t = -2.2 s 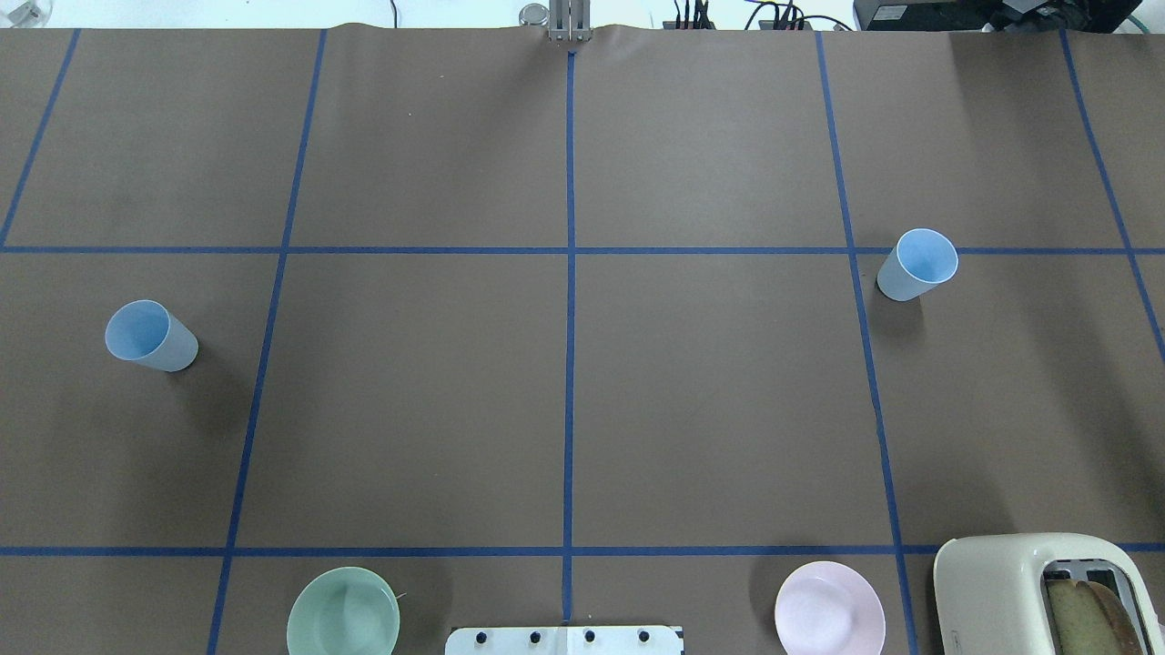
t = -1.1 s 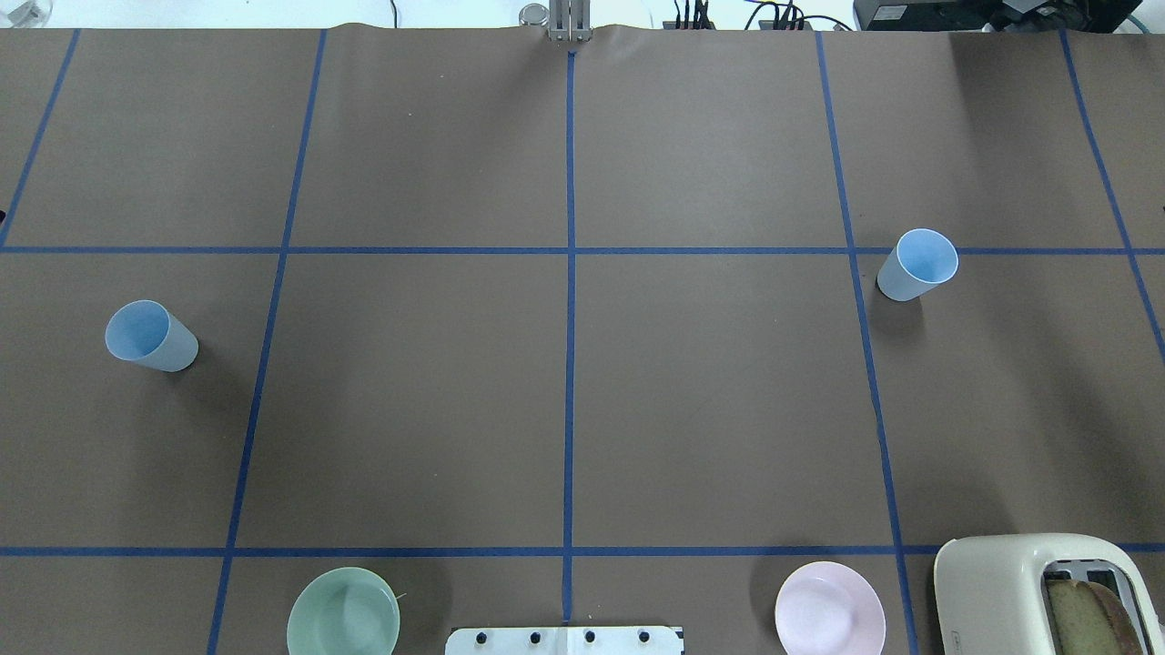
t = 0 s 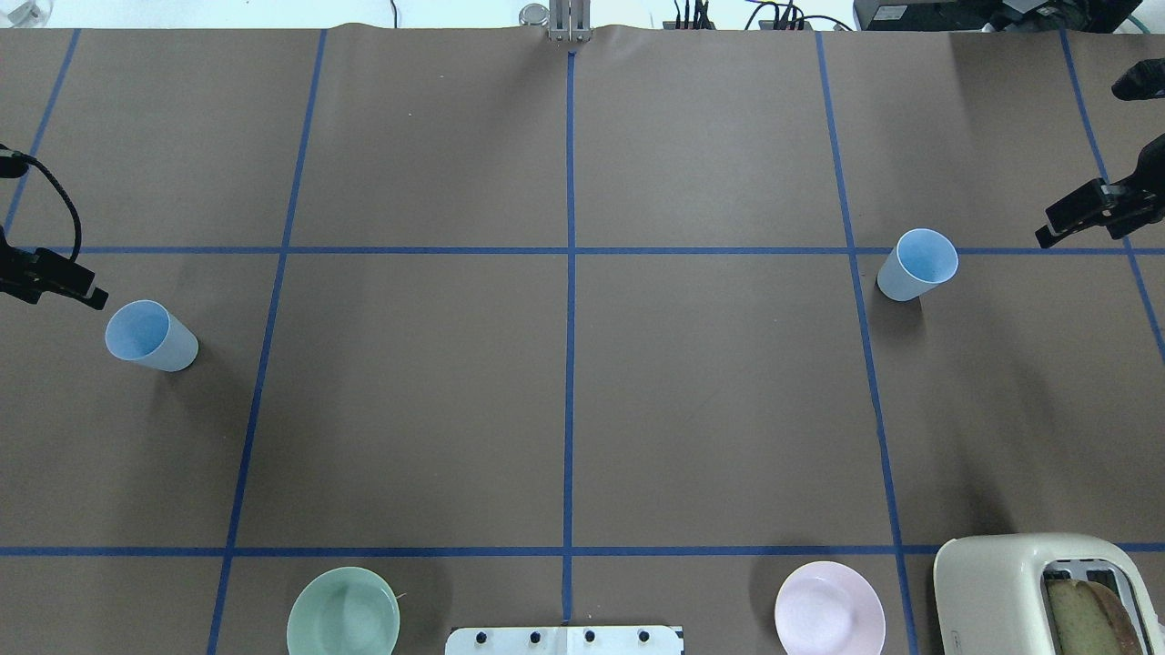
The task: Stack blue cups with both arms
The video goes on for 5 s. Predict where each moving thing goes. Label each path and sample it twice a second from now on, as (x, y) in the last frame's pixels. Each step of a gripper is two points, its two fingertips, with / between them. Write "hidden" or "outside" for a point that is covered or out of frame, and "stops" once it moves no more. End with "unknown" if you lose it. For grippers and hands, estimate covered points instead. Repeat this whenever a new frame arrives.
light blue cup: (153, 337) (153, 337) (153, 337) (156, 339) (181, 326) (259, 282) (343, 236) (446, 268) (501, 282) (533, 314) (554, 320)
robot's left gripper: (40, 295)/(102, 301) (66, 317)/(124, 322) (94, 338)/(135, 340) (119, 343)/(133, 344) (146, 328)/(148, 329) (216, 277)/(218, 277) (313, 242)/(314, 242) (417, 276)/(419, 275) (470, 287)/(472, 287) (502, 318)/(504, 317) (526, 324)/(527, 324)
robot's right gripper: (1042, 241)/(1109, 232) (1029, 250)/(1094, 241) (1010, 247)/(1074, 237) (999, 244)/(1062, 233) (993, 241)/(1054, 231) (977, 237)/(1036, 227) (963, 237)/(1015, 227) (946, 237)/(994, 229) (923, 240)/(971, 233) (924, 244)/(967, 237) (931, 243)/(952, 240)

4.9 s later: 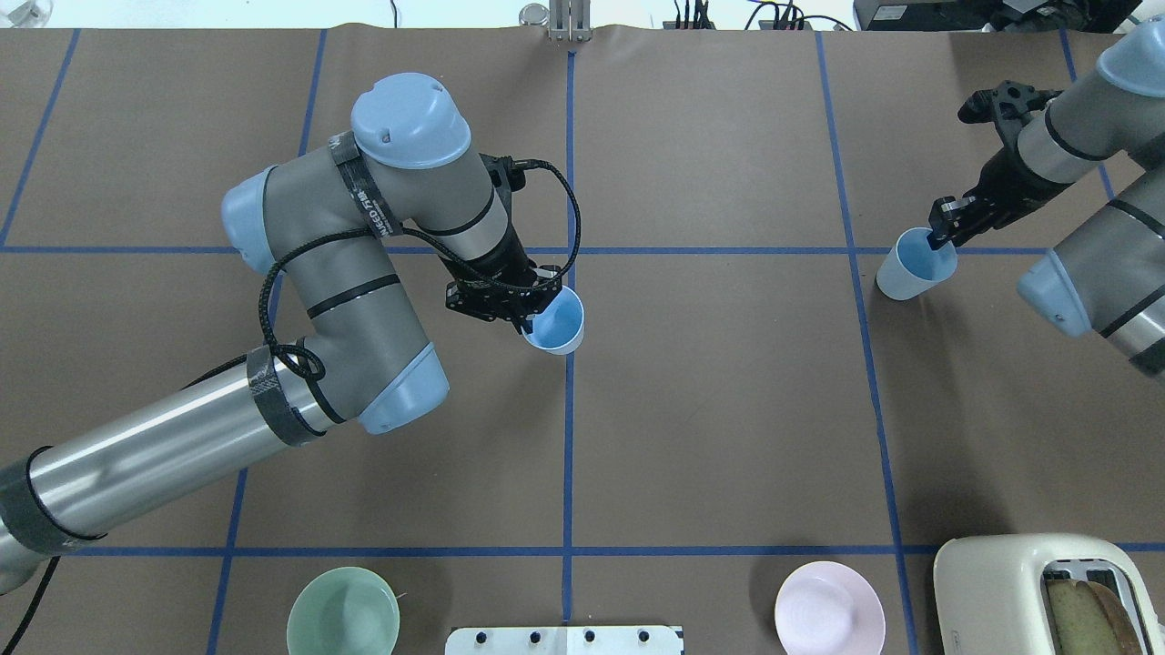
light blue cup: (917, 264) (905, 256) (899, 253) (890, 237) (878, 221) (850, 200) (801, 198) (740, 215) (667, 227) (606, 252) (572, 288)
robot's left gripper: (524, 324)/(526, 324) (531, 322)/(533, 322) (536, 323)/(538, 323) (539, 328)/(544, 328) (530, 327)/(553, 324) (490, 295)/(532, 288) (388, 255)/(440, 250) (285, 232)/(351, 238) (223, 228)/(288, 241) (178, 226)/(241, 242) (169, 227)/(232, 244)
robot's right gripper: (931, 244)/(954, 240) (932, 245)/(934, 245) (924, 241)/(926, 241) (915, 226)/(917, 225) (905, 209)/(907, 209) (879, 188)/(881, 187) (836, 181)/(838, 181) (774, 206)/(777, 206) (698, 220)/(701, 220) (637, 244)/(639, 244) (606, 282)/(608, 282)

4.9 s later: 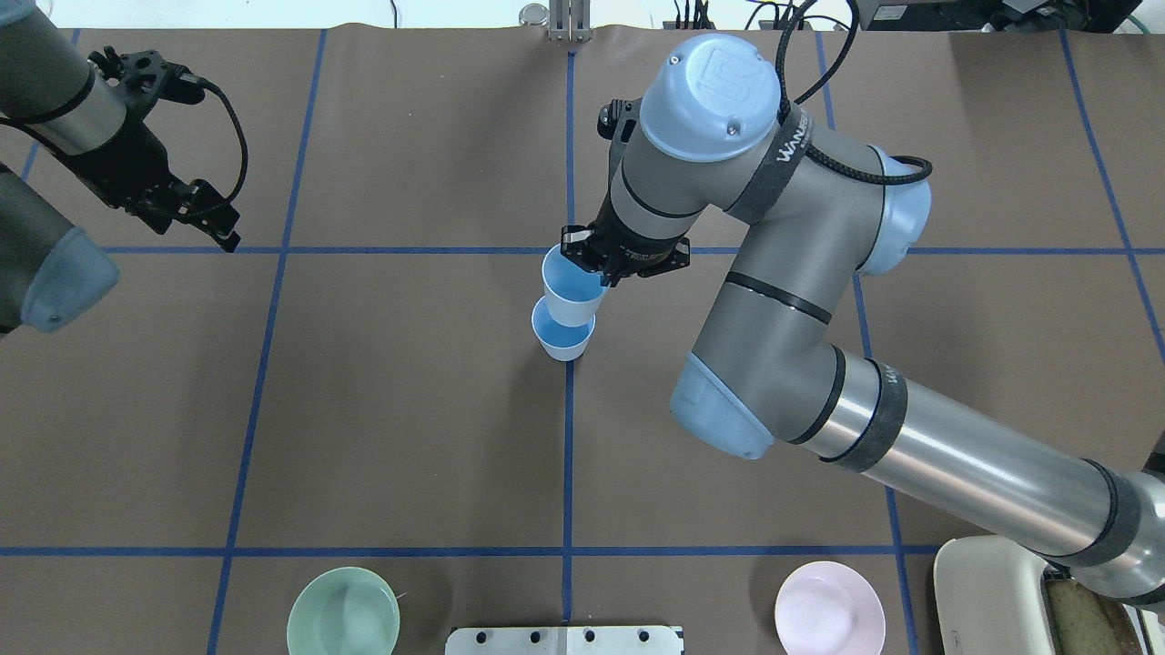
light blue cup: (573, 286) (567, 299) (565, 305) (564, 309) (564, 320) stops
robot's left gripper: (169, 227)/(233, 244) (168, 228)/(232, 245) (168, 228)/(232, 245) (168, 228)/(232, 245) (169, 227)/(232, 244) (154, 213)/(218, 230) (113, 185)/(176, 205) (22, 164)/(84, 189) outside outside outside
robot's right gripper: (608, 277)/(611, 277) (601, 292)/(604, 292) (599, 296)/(601, 296) (597, 298)/(602, 298) (578, 296)/(619, 299) (603, 258)/(677, 266) (715, 181)/(792, 187) (853, 136)/(930, 141) (1063, 133)/(1143, 141) outside outside

